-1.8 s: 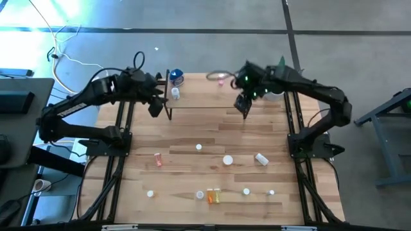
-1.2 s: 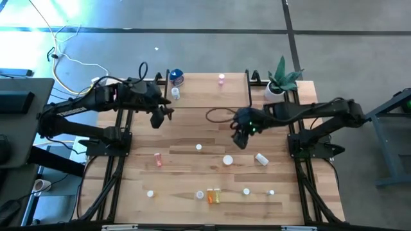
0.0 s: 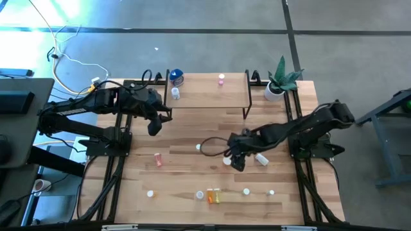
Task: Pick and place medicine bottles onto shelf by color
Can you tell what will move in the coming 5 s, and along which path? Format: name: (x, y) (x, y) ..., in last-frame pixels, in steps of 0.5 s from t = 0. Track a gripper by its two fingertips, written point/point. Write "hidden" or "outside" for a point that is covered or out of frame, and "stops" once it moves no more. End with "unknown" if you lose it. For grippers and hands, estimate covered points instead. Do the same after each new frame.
robot's left gripper: (170, 111)/(172, 119) (170, 111)/(172, 119) (170, 111)/(172, 119) (170, 111)/(172, 119) (170, 110)/(172, 118) (170, 110)/(172, 118) (170, 110)/(172, 118) (170, 110)/(172, 118) (170, 109)/(172, 116) (169, 102)/(171, 110) (168, 98)/(171, 105)
robot's right gripper: (230, 159)/(234, 148) (226, 165)/(229, 154) (224, 165)/(228, 155) (225, 164)/(228, 157) (219, 158)/(223, 151) (213, 135)/(217, 128) (216, 103)/(221, 96) (223, 78)/(228, 72) (233, 68)/(239, 63) (231, 73)/(237, 68) (232, 79)/(237, 74)

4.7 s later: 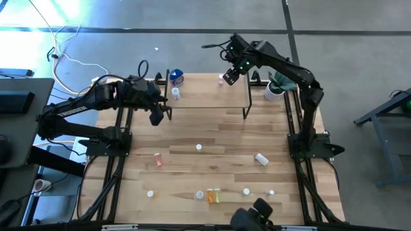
robot's left gripper: (168, 100)/(171, 107) (167, 96)/(171, 103) (168, 84)/(172, 91) (169, 78)/(174, 85) (169, 78)/(174, 85) (168, 79)/(174, 87) (168, 78)/(174, 87) (168, 86)/(173, 94) (162, 108)/(166, 117) (160, 125)/(163, 135) (153, 150)/(154, 161)
robot's right gripper: (230, 77)/(236, 72) (235, 80)/(240, 75) (237, 80)/(242, 75) (237, 81)/(243, 75) (236, 82)/(241, 77) (233, 83)/(238, 77) (233, 83)/(238, 77) (233, 83)/(239, 76) (231, 70)/(239, 63) (229, 76)/(237, 69) (223, 86)/(230, 79)

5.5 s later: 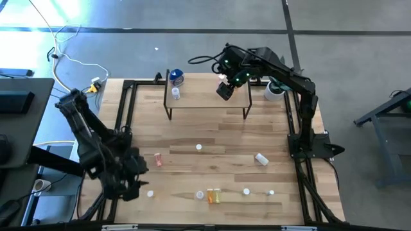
small orange bottle with white cap: (151, 194) (151, 194) (151, 194) (151, 194) (151, 194) (151, 194) (156, 182) (165, 163) (168, 128) (173, 101) (176, 81)
robot's left gripper: (149, 171)/(149, 183) (147, 183)/(151, 194) (149, 188)/(153, 198) (149, 188)/(154, 197) (149, 189)/(154, 196) (151, 191)/(153, 194) (154, 186)/(157, 190) (166, 160)/(168, 164) (168, 125)/(170, 129) (174, 97)/(176, 101) (175, 78)/(178, 81)

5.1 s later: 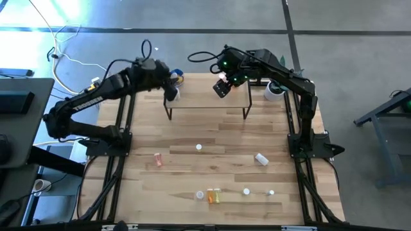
small orange bottle with white cap: (177, 78) hidden hidden hidden hidden hidden hidden (184, 87) stops
robot's left gripper: (176, 74)/(178, 78) (183, 73)/(186, 77) (188, 81)/(191, 84) (184, 84)/(186, 88) (184, 84)/(187, 88) (183, 74)/(188, 81) (175, 77)/(180, 85) (174, 96)/(177, 103) (173, 115)/(176, 122) stops
robot's right gripper: (220, 87)/(228, 80) (225, 77)/(235, 70) (230, 71)/(240, 64) (233, 69)/(242, 62) (232, 70)/(240, 62) (230, 73)/(237, 64) (226, 96)/(232, 86) (209, 127)/(212, 117) (203, 141)/(204, 131) (196, 148)/(196, 138) (196, 151)/(197, 141)

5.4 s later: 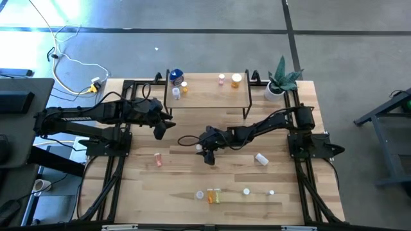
small yellowish bottle with white cap: (199, 148) (199, 140) (199, 133) (208, 109) (222, 93) (229, 91) (230, 93) (231, 93) hidden hidden hidden
robot's left gripper: (173, 118)/(175, 124) (172, 118)/(175, 124) (171, 116)/(175, 122) (169, 110)/(174, 116) (168, 105)/(173, 111) (167, 105)/(173, 111) (167, 105)/(173, 111) (168, 112)/(173, 118) (167, 121)/(171, 127) (158, 136)/(163, 141) (153, 148)/(159, 150)
robot's right gripper: (196, 153)/(197, 144) (196, 150)/(197, 147) (195, 144)/(196, 140) (201, 109)/(203, 105) (220, 89)/(223, 86) (226, 93)/(228, 89) (227, 94)/(230, 91) (227, 95)/(231, 90) (227, 90)/(233, 84) (225, 86)/(231, 80) (227, 92)/(233, 86)

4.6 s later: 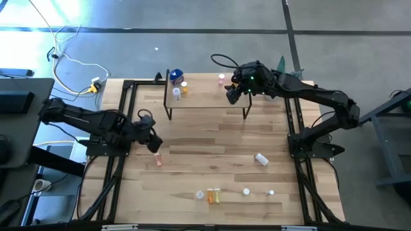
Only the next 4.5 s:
pink bottle with pale cap: (158, 160) (158, 160) hidden hidden hidden hidden hidden (190, 153) (199, 143) (208, 133)
robot's left gripper: (157, 139)/(162, 142) (152, 150)/(159, 152) (152, 157)/(159, 158) (156, 163)/(163, 163) (156, 164)/(163, 164) (158, 165)/(161, 166) (167, 164)/(169, 167) (190, 157)/(191, 160) (207, 149)/(206, 153) (211, 134)/(211, 138)
robot's right gripper: (225, 87)/(231, 81) (228, 93)/(233, 86) (230, 95)/(234, 87) (229, 94)/(233, 86) (228, 93)/(232, 85) (227, 96)/(231, 88) (221, 114)/(225, 107) (213, 134)/(214, 125) (211, 138)/(212, 128) (209, 131)/(211, 122)

